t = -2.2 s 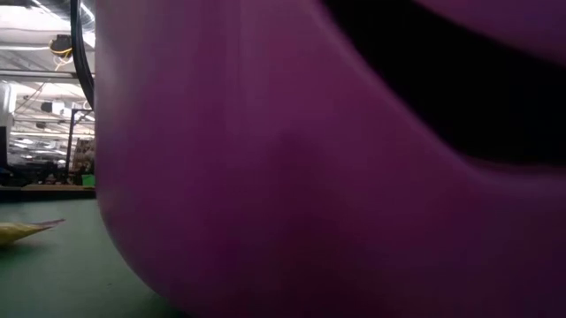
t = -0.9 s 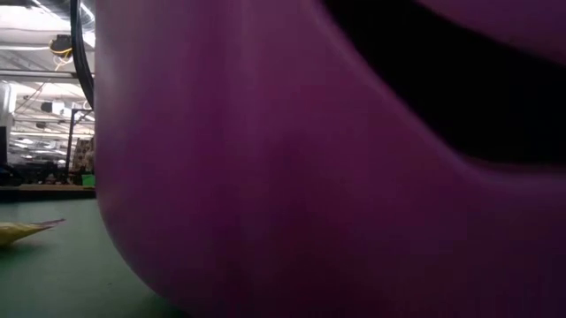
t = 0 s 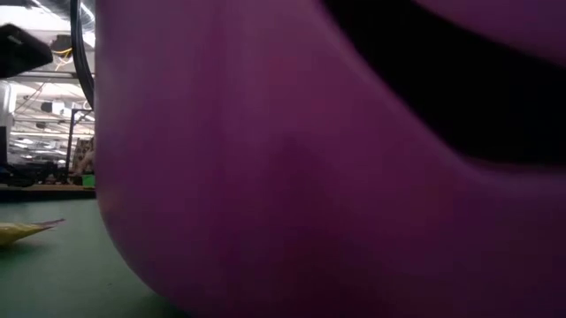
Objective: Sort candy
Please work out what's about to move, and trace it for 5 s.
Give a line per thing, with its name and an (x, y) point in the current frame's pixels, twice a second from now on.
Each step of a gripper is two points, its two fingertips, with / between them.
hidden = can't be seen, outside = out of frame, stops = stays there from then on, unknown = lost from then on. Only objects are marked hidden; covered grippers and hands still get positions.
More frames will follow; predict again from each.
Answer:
yellow candy packet: hidden hidden hidden hidden hidden (15, 215) (25, 140) hidden hidden hidden hidden

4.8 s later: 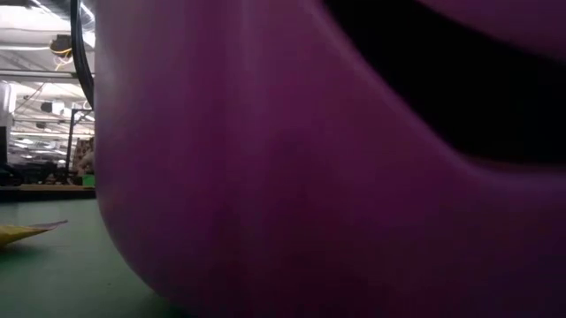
yellow and purple candy packet: (21, 232) (21, 232) (21, 232) (21, 232) (21, 232) (21, 232) (16, 231) (12, 231) (17, 227) (27, 199) (42, 124)
black gripper: outside outside outside outside outside (21, 233)/(0, 235) outside outside outside (21, 200)/(1, 208) (37, 131)/(4, 140)

